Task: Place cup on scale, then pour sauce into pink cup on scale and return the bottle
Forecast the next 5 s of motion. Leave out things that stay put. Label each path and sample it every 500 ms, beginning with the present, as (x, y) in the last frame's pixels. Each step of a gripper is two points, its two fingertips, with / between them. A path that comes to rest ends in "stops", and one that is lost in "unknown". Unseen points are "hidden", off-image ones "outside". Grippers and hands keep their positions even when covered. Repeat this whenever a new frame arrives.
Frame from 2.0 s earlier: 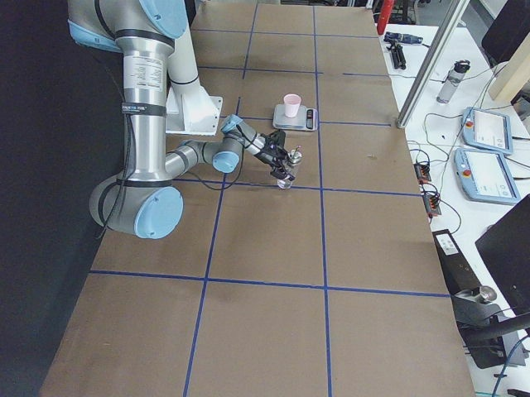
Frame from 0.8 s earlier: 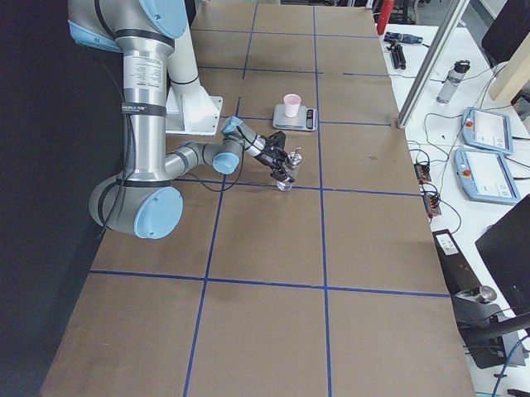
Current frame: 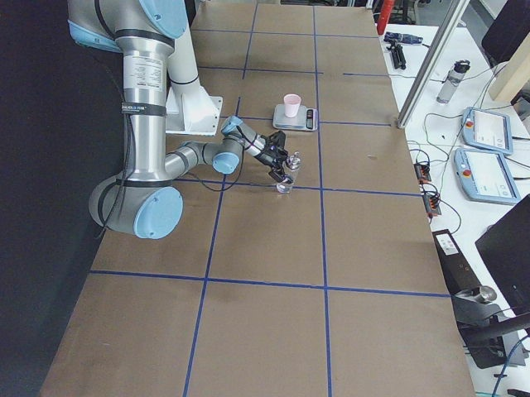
robot's right gripper: (294, 166)/(292, 182) (291, 168)/(289, 184) (286, 166)/(284, 182) (272, 164)/(270, 181) (259, 146)/(257, 165) (265, 143)/(264, 165) (271, 192)/(276, 216) (263, 221)/(272, 247) (258, 241)/(266, 269) (278, 256)/(287, 285) (284, 256)/(290, 286)

